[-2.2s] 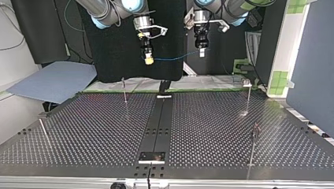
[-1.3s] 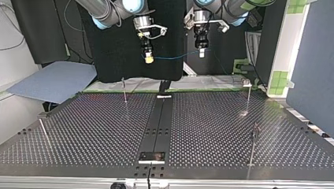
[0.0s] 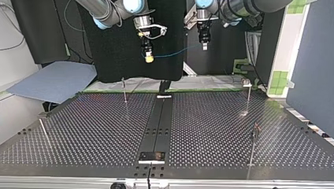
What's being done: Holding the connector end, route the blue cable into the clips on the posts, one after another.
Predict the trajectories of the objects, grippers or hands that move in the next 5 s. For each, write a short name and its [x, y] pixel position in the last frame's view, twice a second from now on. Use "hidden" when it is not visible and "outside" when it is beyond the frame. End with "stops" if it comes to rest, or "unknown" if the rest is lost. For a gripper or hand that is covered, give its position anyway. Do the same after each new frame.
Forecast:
blue cable with connector: [177, 53] [186, 57] [191, 63] [195, 69] [200, 74] [207, 79] [213, 85] [220, 91] [224, 96] [227, 102] [230, 108]
robot's left gripper: [204, 48] [205, 54] [211, 56] [215, 58] [220, 67] [231, 79] [239, 82] [255, 92] [258, 99] [261, 106] [269, 114]
robot's right gripper: [149, 58] [160, 60] [164, 73] [167, 82] [172, 82] [178, 84] [186, 89] [189, 95] [190, 99] [191, 106] [194, 111]

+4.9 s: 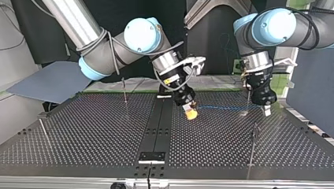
blue cable with connector: [230, 108] [234, 108] [238, 108] [241, 108] [241, 110] [243, 112] [245, 115] [245, 118] [241, 120] [239, 122] [238, 126]
robot's left gripper: [267, 112] [275, 120] [281, 123] [279, 125] [286, 131] [281, 132] [284, 138] [282, 139] [279, 141] [278, 144] [281, 149]
robot's right gripper: [193, 111] [197, 113] [204, 108] [202, 101] [202, 101] [210, 104] [214, 106] [210, 112] [205, 114] [204, 120] [196, 124]

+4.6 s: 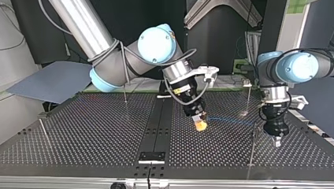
blue cable with connector: [239, 122] [238, 127] [238, 131] [236, 134] stops
robot's left gripper: [276, 143] [280, 149] [284, 153] [280, 154] [278, 151] [279, 145] [270, 142] [265, 130] [263, 122] [266, 118] [269, 113]
robot's right gripper: [202, 121] [195, 124] [192, 130] [193, 135] [192, 135] [192, 136] [191, 136] [190, 135] [189, 136] stops

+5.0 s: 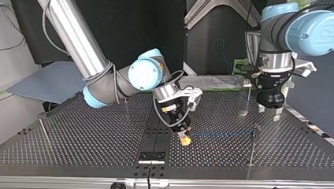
robot's left gripper: [269, 113] [259, 113] [256, 113] [256, 113] [257, 113] [256, 114] [249, 114] [253, 115] [245, 115] [242, 122] [233, 128]
robot's right gripper: [187, 136] [187, 136] [187, 135] [187, 135] [186, 136] [184, 136] [183, 137] [183, 137] [182, 138] stops

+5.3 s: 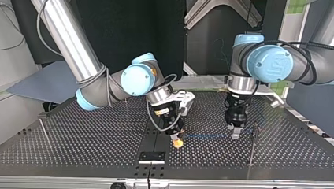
blue cable with connector: [233, 134] [233, 134] [233, 134] [232, 131] [232, 127] [232, 125] [231, 125] [230, 125] [229, 123] [227, 119] [225, 114]
robot's left gripper: [232, 131] [235, 136] [237, 138] [234, 136] [225, 132] [212, 123] [202, 116] [196, 111] [189, 99] [181, 92] [174, 84]
robot's right gripper: [180, 138] [179, 138] [179, 138] [177, 138] [174, 127] [170, 117] [166, 111] [160, 102] [159, 98] [155, 93] [148, 87]

